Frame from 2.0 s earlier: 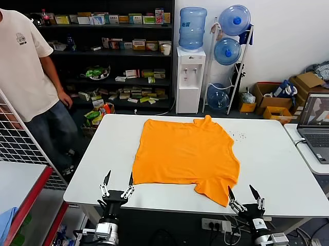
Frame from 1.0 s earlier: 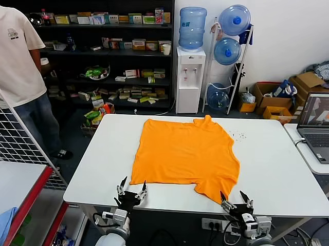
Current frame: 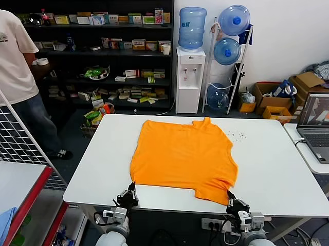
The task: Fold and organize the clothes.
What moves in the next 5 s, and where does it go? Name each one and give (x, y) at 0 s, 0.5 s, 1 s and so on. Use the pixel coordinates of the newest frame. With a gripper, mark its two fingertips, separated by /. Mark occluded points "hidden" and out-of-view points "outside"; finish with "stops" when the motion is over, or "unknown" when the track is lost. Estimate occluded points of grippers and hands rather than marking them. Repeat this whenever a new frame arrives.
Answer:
orange T-shirt: (186, 158) (185, 160) (185, 158) (185, 154) (186, 152) (186, 152) (186, 152) (186, 152) (188, 154) (189, 160) (189, 165)
left gripper: (133, 182)/(135, 182) (130, 180)/(132, 180) (131, 174)/(134, 174) (136, 165)/(139, 166) (135, 158)/(140, 159) (130, 157)/(139, 159) (127, 158)/(142, 162) (130, 163)/(141, 166) (133, 169)/(136, 169) (131, 173)/(134, 174) (128, 168)/(137, 170)
right gripper: (227, 191)/(229, 191) (230, 189)/(232, 189) (233, 183)/(236, 183) (232, 167)/(234, 167) (228, 159)/(233, 158) (225, 158)/(235, 157) (227, 170)/(242, 168) (232, 175)/(241, 174) (240, 178)/(242, 178) (245, 181)/(248, 181) (241, 175)/(251, 174)

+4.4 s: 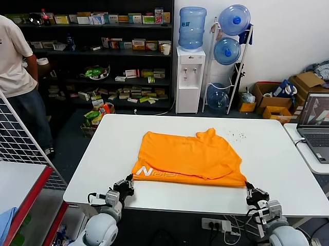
orange T-shirt: (189, 159) (189, 164) (190, 169) (190, 173) (190, 173) (190, 173) (187, 171) (185, 170) (184, 175) (184, 181) (184, 181)
left gripper: (131, 174)/(133, 175) (129, 169)/(137, 171) (127, 163)/(140, 167) (127, 154)/(144, 159) (136, 148)/(147, 151) (145, 145)/(149, 147) (141, 144)/(143, 146) (136, 144)/(138, 145) (133, 157)/(136, 159) (131, 171)/(136, 173) (130, 178)/(138, 178)
right gripper: (245, 182)/(247, 182) (242, 176)/(250, 175) (239, 170)/(253, 169) (235, 161)/(253, 159) (224, 151)/(238, 150) (213, 143)/(222, 142) (218, 143)/(223, 143) (222, 143)/(225, 143) (225, 160)/(229, 159) (226, 177)/(233, 175) (220, 180)/(236, 175)

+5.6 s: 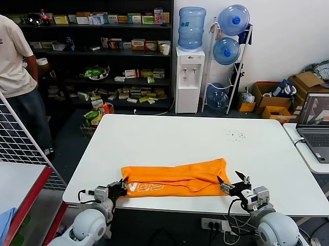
orange T-shirt: (176, 180) (134, 174) (147, 173) (157, 173) (162, 173) (162, 174) (162, 174) (162, 174) (163, 174) (155, 174) (108, 171)
left gripper: (125, 178)/(128, 178) (85, 167)/(87, 168) (117, 163)/(120, 165) (161, 163)/(164, 165) (173, 162)/(180, 163) (150, 162)/(167, 162) (127, 171)/(143, 172) (131, 171)/(143, 172) (137, 171)/(142, 172) (132, 171)/(134, 172) (85, 163)/(86, 165)
right gripper: (217, 175)/(235, 171) (215, 171)/(234, 167) (216, 171)/(235, 168) (216, 171)/(235, 169) (214, 171)/(233, 168) (212, 171)/(231, 168) (212, 172)/(230, 169) (211, 173)/(230, 171) (211, 173)/(229, 170) (209, 173)/(227, 170) (203, 170)/(221, 167)

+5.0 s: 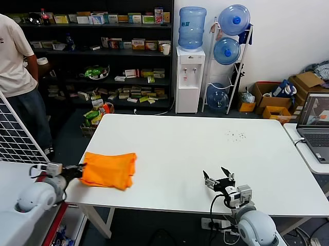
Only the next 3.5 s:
orange T-shirt: (108, 171) (57, 154) (63, 157) (81, 161) (111, 166) (143, 168) (158, 168) (169, 168)
left gripper: (85, 163)/(86, 165) (40, 140)/(41, 142) (52, 143)/(53, 145) (87, 153)/(89, 154) (132, 162)/(134, 163) (159, 164)/(164, 166) (149, 158)/(161, 162) (142, 154)/(159, 158)
right gripper: (203, 170)/(221, 167) (202, 169)/(220, 165) (201, 170)/(219, 166) (203, 172)/(221, 169) (210, 174)/(229, 171) (218, 175)/(237, 171) (223, 170)/(242, 168) (227, 167)/(246, 165)

